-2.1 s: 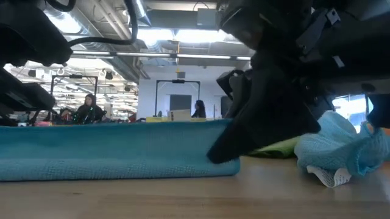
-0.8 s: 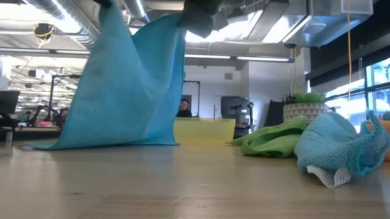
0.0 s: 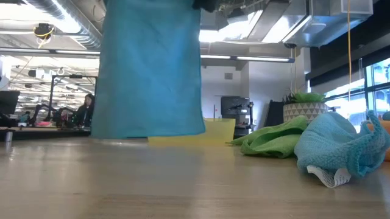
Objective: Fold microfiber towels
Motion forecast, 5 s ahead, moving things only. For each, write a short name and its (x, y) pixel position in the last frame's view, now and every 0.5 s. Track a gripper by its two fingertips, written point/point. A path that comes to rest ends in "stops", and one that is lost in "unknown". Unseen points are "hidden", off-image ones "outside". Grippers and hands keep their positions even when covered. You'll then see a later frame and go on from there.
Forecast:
blue microfiber towel: (149, 67) (142, 73) (122, 78) (117, 95) (115, 113) (113, 131) (107, 139) (107, 144) stops
robot's left gripper: outside outside outside outside (41, 96)/(41, 96) (53, 108)/(53, 108) (54, 103)/(53, 109) (58, 99)/(57, 105) (34, 92)/(33, 97) (60, 68)/(60, 70) (58, 70)/(58, 72)
robot's right gripper: (192, 7)/(192, 7) (198, 19)/(198, 19) (238, 29)/(237, 30) (230, 47)/(229, 48) (195, 116)/(195, 115) (195, 126)/(195, 126) (194, 128)/(195, 127) (197, 132)/(197, 130) (191, 119)/(194, 124) (175, 125)/(179, 130) (181, 141)/(183, 144)

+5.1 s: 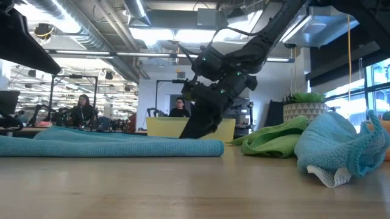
blue microfiber towel: (107, 144) (110, 144) (114, 144) (117, 144) (117, 144) (117, 144) (117, 144) (124, 144) (141, 142) (147, 143) (145, 144)
robot's left gripper: (57, 70)/(57, 72) (53, 71)/(53, 73) (52, 72)/(52, 74) (52, 72)/(52, 74) (51, 72)/(50, 74) (48, 71)/(47, 73) (51, 68)/(51, 70) (50, 70)/(49, 72) (50, 70)/(49, 72) (49, 70)/(49, 72) (50, 106)/(43, 113)
robot's right gripper: (181, 141)/(183, 144) (186, 139)/(186, 139) (199, 130)/(199, 131) (198, 130)/(199, 131) (200, 131)/(200, 132) (194, 142)/(197, 142) (197, 142)/(197, 142) (208, 129)/(208, 129) (218, 124)/(218, 124) (226, 126)/(228, 126) (212, 91)/(211, 96)

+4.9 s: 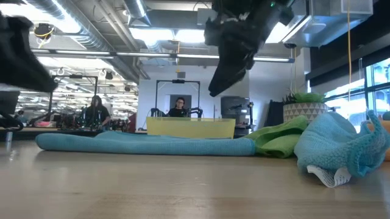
blue microfiber towel: (145, 144) (145, 144) (145, 144) (142, 145) (141, 145) (140, 145) (140, 145) (141, 144) (145, 140) (138, 134) (129, 129)
robot's left gripper: (55, 92)/(50, 98) (53, 125)/(43, 133) (58, 145)/(48, 152) (45, 148)/(37, 153) (57, 119)/(57, 119) (35, 118)/(20, 123) (49, 140)/(23, 153) (36, 152)/(24, 158) (52, 125)/(52, 125) (50, 98)/(50, 98) (62, 88)/(62, 88)
robot's right gripper: (210, 91)/(211, 96) (217, 95)/(214, 98) (226, 102)/(220, 105) (214, 82)/(208, 88) (213, 50)/(204, 62) (183, 82)/(179, 91) (164, 69)/(164, 80) (164, 70)/(164, 80) (130, 54)/(135, 69) (71, 106)/(90, 94) (63, 86)/(86, 75)

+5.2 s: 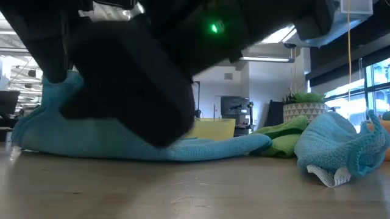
blue microfiber towel: (125, 127) (125, 131) (130, 132) (131, 130) (131, 128) (132, 127) (119, 117) (136, 90) (156, 67) (149, 75) (140, 85)
robot's left gripper: (60, 85)/(60, 85) (65, 85)/(64, 84) (42, 87)/(20, 88) (29, 119)/outside (42, 141)/(10, 153) (38, 152)/(27, 157) (24, 94)/(24, 95) (99, 41)/(99, 41) (110, 13)/(110, 13) (106, 20)/(106, 20) (73, 44)/(73, 44)
robot's right gripper: (65, 112)/(87, 96) (70, 106)/(72, 105) (111, 132)/(112, 131) (122, 111)/(122, 111) (121, 110)/(122, 110) (128, 106)/(128, 105) (120, 97)/(120, 96) (154, 27)/(154, 26) (167, 5)/(168, 5) (162, 27)/(162, 26) (160, 48)/(160, 48)

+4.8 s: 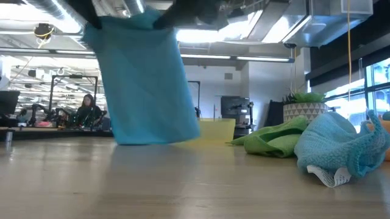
blue microfiber towel: (145, 79) (132, 94) (130, 114) (146, 140) (166, 146) (161, 146) (161, 146) (160, 146) (157, 144) (169, 118) (185, 85)
robot's left gripper: (97, 30)/(97, 30) outside (82, 85)/(82, 85) (98, 123)/(98, 123) (106, 121)/(105, 124) (100, 107)/(99, 109) (85, 83)/(83, 83) (73, 80)/(70, 79) (57, 77)/(52, 75) (43, 74)/(36, 72) (37, 74)/(29, 71)
robot's right gripper: (154, 28)/(154, 28) (185, 42)/(184, 42) (202, 93)/(202, 93) (208, 139)/(208, 139) (212, 148)/(213, 142) (225, 116)/(228, 112) (200, 129)/(192, 120) (176, 173)/(173, 153) (178, 183)/(177, 183) (177, 103)/(177, 103) (183, 70)/(184, 70)

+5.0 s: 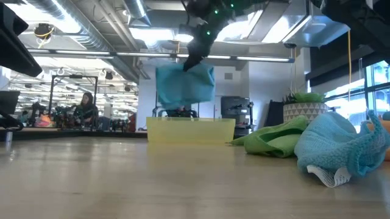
blue microfiber towel: (185, 85) (189, 130) (186, 130) (187, 130) (188, 130) (189, 130) (189, 130) (192, 132) (194, 132) stops
robot's left gripper: (37, 74)/(29, 71) (31, 74)/(23, 71) (29, 73)/(21, 70) (25, 73)/(16, 69) (29, 72)/(21, 69) (32, 72)/(25, 69) (33, 72)/(25, 69) (40, 74)/(34, 72) (46, 76)/(41, 76) (48, 77)/(43, 77) (41, 74)/(35, 73)
robot's right gripper: (183, 70)/(184, 70) (194, 137)/(194, 136) (182, 104)/(182, 105) (206, 117)/(206, 116) (210, 137)/(211, 138) (215, 132)/(215, 131) (200, 114)/(200, 115) (213, 135)/(213, 136) (220, 138)/(221, 138) (208, 118)/(208, 119) (241, 105)/(241, 105)

